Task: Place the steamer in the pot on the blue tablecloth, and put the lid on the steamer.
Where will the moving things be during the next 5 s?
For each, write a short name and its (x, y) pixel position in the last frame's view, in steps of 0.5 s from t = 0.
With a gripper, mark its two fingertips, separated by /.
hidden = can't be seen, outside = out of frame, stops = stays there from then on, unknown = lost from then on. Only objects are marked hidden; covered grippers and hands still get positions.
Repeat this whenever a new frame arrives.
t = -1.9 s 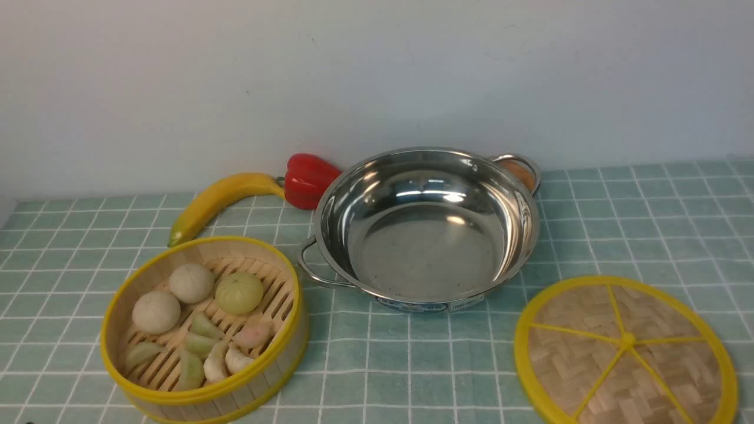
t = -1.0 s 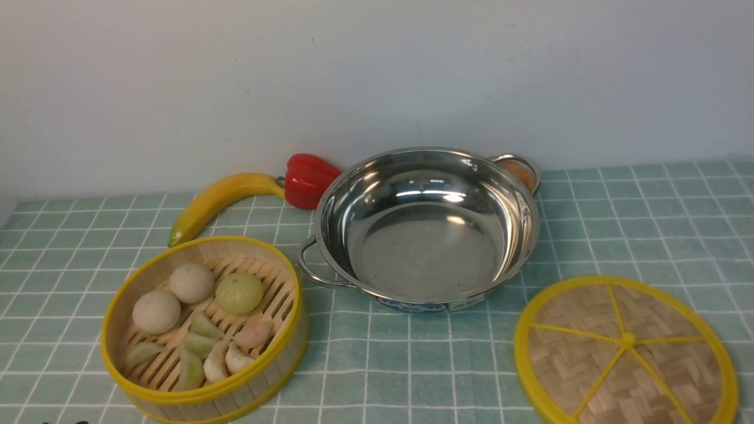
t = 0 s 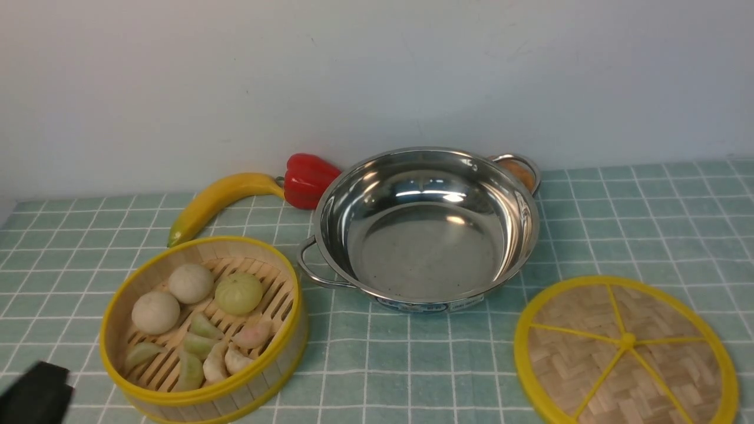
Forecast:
bamboo steamer with dumplings: (205, 329) (205, 329) (205, 329) (205, 329) (205, 329) (179, 325) (134, 320) (93, 303) (255, 193) (397, 191) (423, 214)
robot's left gripper: (56, 389)/(50, 374) outside (168, 313)/(179, 312) (91, 326)/(114, 324) (95, 328)/(121, 326) (104, 340)/(118, 339) outside outside (149, 154)/(156, 153) (330, 157)/(335, 157) (345, 201)/(350, 201)
robot's right gripper: outside outside outside (709, 282)/(738, 280) (708, 289)/(736, 287) (706, 298)/(734, 296) (703, 314)/(731, 312) (703, 316)/(731, 313) (701, 331)/(729, 328) (701, 339)/(729, 336) (701, 340)/(729, 337)

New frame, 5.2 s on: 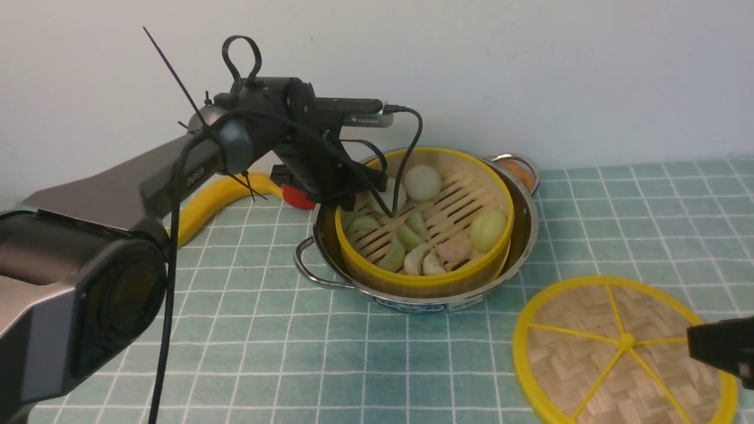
yellow-rimmed woven lid: (626, 355) (626, 355) (626, 355) (626, 355) (626, 355) (637, 355) (626, 322) (502, 193) (422, 197) (422, 204) (410, 167)
robot's left gripper: (348, 202)/(353, 203) (333, 161)/(358, 163) (261, 64)/(288, 72) (169, 31)/(169, 31) (23, 253)/(23, 253) outside outside outside (4, 400)/(7, 402) (8, 411)/(11, 414) (10, 417)/(14, 420)
robot's right gripper: (701, 341)/(729, 338) (685, 338)/(711, 337) (608, 278)/(627, 279) (630, 307)/(653, 301) (631, 322)/(656, 315) (615, 344)/(634, 338) (662, 330)/(679, 325) (484, 145)/(498, 141) (422, 174)/(434, 171) (419, 177)/(432, 174) (415, 143)/(428, 141)

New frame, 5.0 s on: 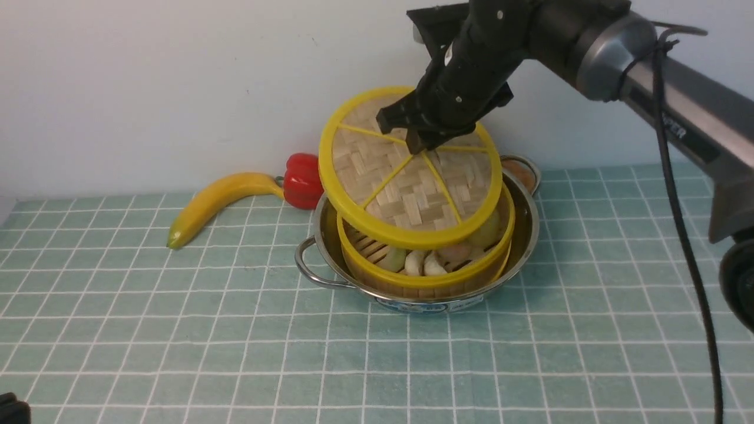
yellow-rimmed woven lid: (410, 167) (415, 117) (437, 191) (435, 204) (433, 210) (430, 207) (427, 208) (421, 211) (418, 204) (418, 210) (418, 211)
robot's left gripper: (10, 417)/(14, 420) (11, 419)/(15, 422) outside outside (37, 423)/outside stops
robot's right gripper: (415, 143)/(428, 141) (426, 91)/(440, 89) (439, 166)/(452, 163) (436, 197)/(449, 194) (431, 187)/(443, 183) (428, 183)/(440, 178) (423, 187)/(434, 182) (414, 184)/(425, 179) (414, 181)/(425, 176) (411, 185)/(422, 180) (390, 185)/(421, 176)

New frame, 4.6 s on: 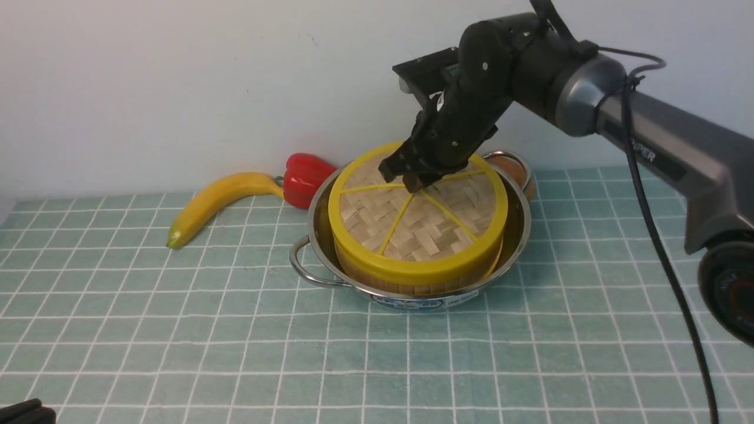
robot's left gripper: (36, 422)/outside (36, 422)/outside outside outside outside outside outside outside outside (17, 418)/(50, 420) (19, 422)/outside
robot's right gripper: (410, 185)/(422, 180) (387, 176)/(423, 166) outside (751, 179)/outside (727, 272)/(728, 272) outside outside outside outside stops

